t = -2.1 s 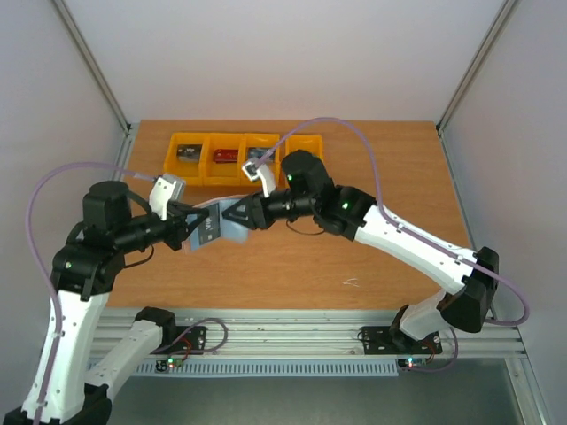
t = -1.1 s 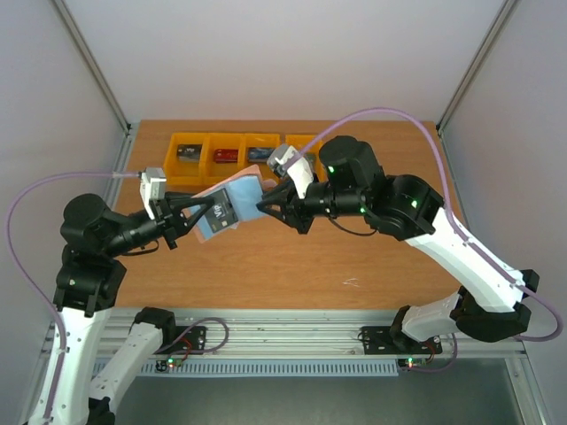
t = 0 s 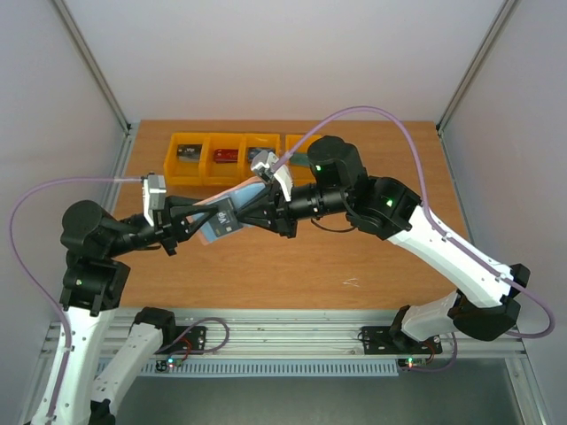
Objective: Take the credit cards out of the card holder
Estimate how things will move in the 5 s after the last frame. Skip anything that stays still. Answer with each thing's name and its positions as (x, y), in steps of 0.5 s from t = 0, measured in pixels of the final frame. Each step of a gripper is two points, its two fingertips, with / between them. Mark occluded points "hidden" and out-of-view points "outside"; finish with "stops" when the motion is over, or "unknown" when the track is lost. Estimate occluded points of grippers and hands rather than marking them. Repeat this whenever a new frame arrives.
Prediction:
pink card holder with blue sleeves: (229, 209) (231, 209) (233, 210) (233, 214) (232, 217) (230, 219) (229, 214) (232, 207) (237, 207) (243, 204) (246, 202)
black VIP card: (223, 217) (224, 217) (226, 222) (225, 225) (223, 227) (222, 227) (223, 220) (227, 212) (232, 212) (238, 208) (241, 207)
robot's left gripper: (215, 203)/(216, 205) (217, 204)/(218, 206) (218, 210)/(219, 212) (217, 210)/(218, 212) (216, 214)/(217, 216) (215, 215)/(215, 217) (217, 212)/(218, 216) (219, 215)/(219, 219) (220, 214)/(220, 215) stops
robot's right gripper: (238, 218)/(238, 216) (233, 217)/(234, 214) (242, 219)/(243, 214) (235, 222)/(235, 218) (235, 224)/(235, 224) (231, 225)/(231, 225) (230, 217)/(230, 217) (240, 208)/(240, 208) (247, 207)/(247, 207) (252, 204)/(252, 204) (256, 203)/(256, 203)

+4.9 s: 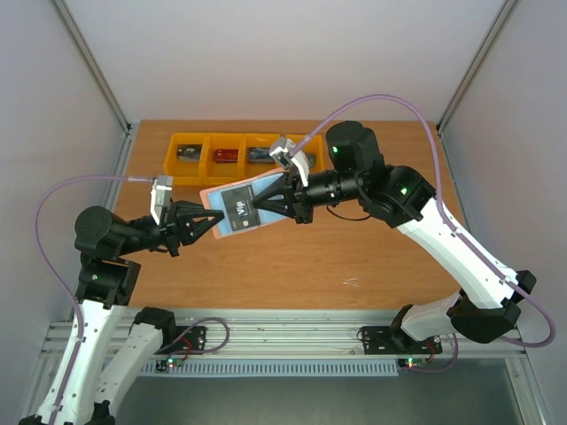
pink card holder with blue sleeves: (246, 202) (245, 200) (245, 199) (241, 200) (238, 201) (240, 200) (249, 223) (259, 246) (265, 262) stops
black VIP card: (240, 207) (252, 204) (245, 203) (240, 205) (236, 208) (259, 199) (287, 196) (315, 194) (336, 192) (299, 199) (247, 193)
robot's left gripper: (222, 210)/(222, 211) (221, 210)/(221, 211) (220, 207)/(221, 211) (221, 206)/(221, 210) (221, 208)/(222, 209) (222, 206)/(222, 208) (237, 217)/(238, 217) (256, 253)/(257, 252) (232, 239)/(251, 236) (201, 184)/(220, 219) (216, 220)/(217, 251)
robot's right gripper: (256, 203)/(256, 203) (266, 199)/(266, 199) (259, 198)/(259, 198) (251, 202)/(251, 202) (246, 204)/(246, 204) (272, 196)/(272, 196) (324, 181)/(324, 181) (332, 187)/(332, 187) (345, 192)/(345, 192) (311, 197)/(311, 197) (250, 193)/(250, 193)

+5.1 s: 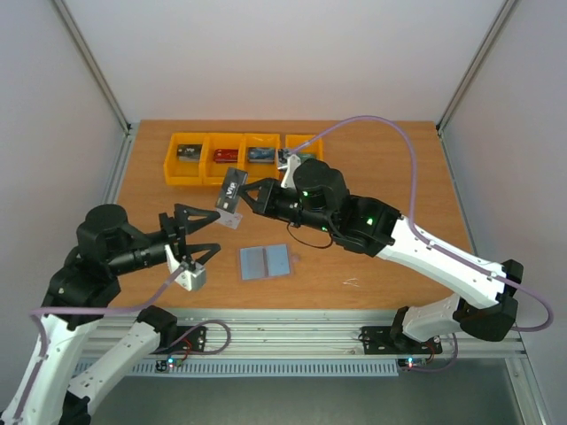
black VIP card: (231, 189) (224, 189) (220, 186) (214, 179) (217, 177) (228, 182) (233, 228) (233, 251) (225, 237) hidden hidden
robot's left gripper: (220, 215)/(220, 245) (221, 192)/(223, 201) (216, 190)/(216, 190) (206, 174)/(206, 174) (208, 175)/(208, 175) (214, 171)/(213, 195) (224, 220)/(227, 253) (233, 254)/(233, 255) (216, 220)/(216, 220) (185, 150)/(185, 150) (191, 134)/(191, 134)
robot's right gripper: (240, 191)/(240, 191) (231, 190)/(231, 190) (236, 189)/(253, 172) (248, 212)/(251, 177) (238, 201)/(239, 184) (246, 192)/(246, 192) (263, 243)/(263, 243) (249, 257)/(249, 257) (285, 242)/(294, 203) (305, 201)/(318, 169) (312, 193)/(323, 166)

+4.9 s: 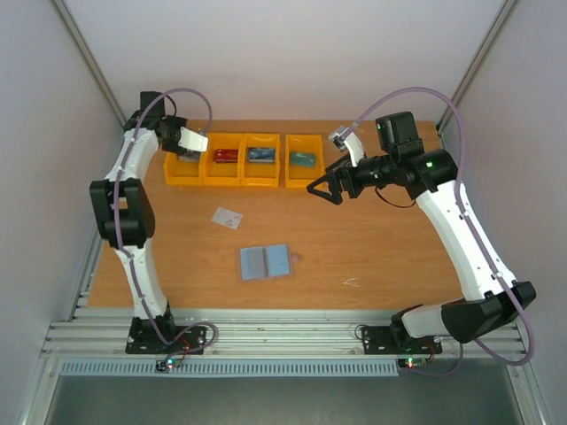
robot's left gripper: (191, 137)/(191, 137) (184, 139)/(184, 139) (184, 140)/(184, 140) (188, 142)/(188, 143) (193, 131)/(186, 156) (185, 104)/(186, 136) (156, 144)/(192, 161) (165, 228)/(191, 213) (173, 244)/(195, 225) (207, 260)/(226, 244) (229, 253)/(245, 241)
robot's right gripper: (311, 194)/(323, 167) (311, 188)/(321, 163) (307, 181)/(317, 156) (307, 183)/(316, 159) (306, 183)/(315, 159) (310, 176)/(324, 156) (273, 232)/(296, 213) (242, 275)/(265, 253) (248, 276)/(268, 261) (256, 269)/(267, 263) (258, 265)/(270, 261)

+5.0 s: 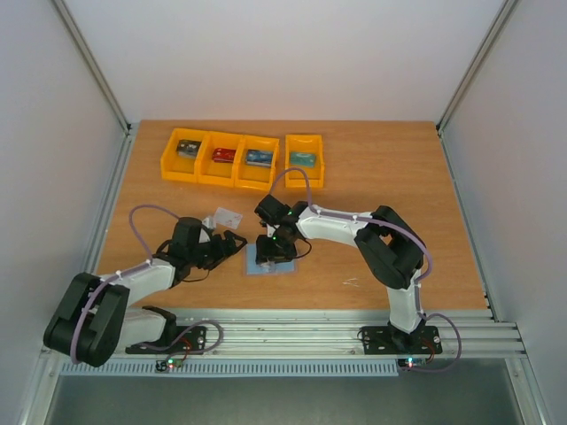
pink card holder with blue sleeves: (270, 259) (270, 257) (270, 252) (268, 240) (262, 228) (258, 216) (259, 210) (260, 204) (260, 200) (259, 198) (257, 196)
red VIP card: hidden hidden hidden hidden hidden hidden (256, 219) (258, 212) (259, 205) stops
robot's left gripper: (229, 253)/(245, 241) (233, 250)/(245, 242) (234, 249)/(250, 241) (245, 241)/(252, 237) (252, 225)/(252, 225) (244, 218)/(245, 218) (243, 209)/(243, 209) (246, 202)/(246, 202) (246, 197)/(246, 197) stops
robot's right gripper: (259, 265)/(270, 261) (258, 264)/(270, 259) (262, 258)/(274, 253) (255, 247)/(265, 242) (259, 242)/(272, 229) (272, 232)/(286, 210) (279, 231)/(293, 199) (282, 227)/(298, 196) (301, 212)/(323, 181) (279, 203)/(300, 187) (260, 212)/(270, 201)

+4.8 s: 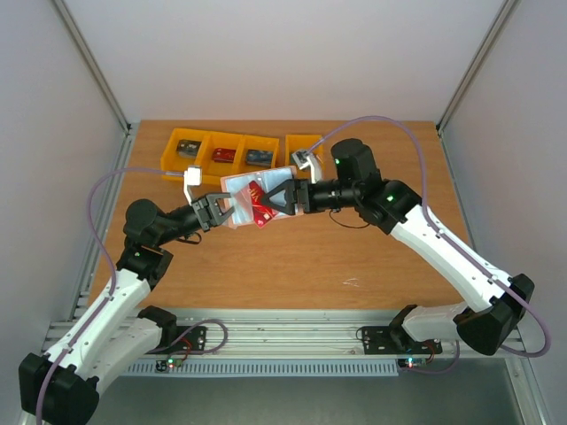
pink card holder with blue sleeves: (259, 197) (260, 195) (264, 196) (257, 202) (255, 205) (254, 207) (258, 210) (261, 213) (259, 219) (255, 240) (252, 263)
red VIP card: (258, 204) (258, 201) (260, 203) (254, 210) (254, 211) (254, 213) (257, 218) (262, 218) (279, 200) (298, 193) (302, 205)
robot's left gripper: (245, 195)/(245, 195) (244, 194)/(244, 194) (243, 201)/(241, 211) (245, 204)/(245, 207) (240, 206)/(241, 206) (243, 210)/(244, 210) (246, 216)/(246, 217) (246, 216)/(246, 217) (248, 218)/(248, 219) (250, 252)/(250, 252) (228, 252)/(245, 249)
robot's right gripper: (262, 210)/(277, 196) (265, 206)/(265, 206) (275, 207)/(275, 207) (264, 216)/(264, 216) (304, 195)/(315, 185) (251, 218)/(255, 208) (257, 209)/(263, 196) (254, 207)/(254, 207) (275, 189)/(275, 189) (314, 181)/(314, 181) (309, 190)/(309, 190)

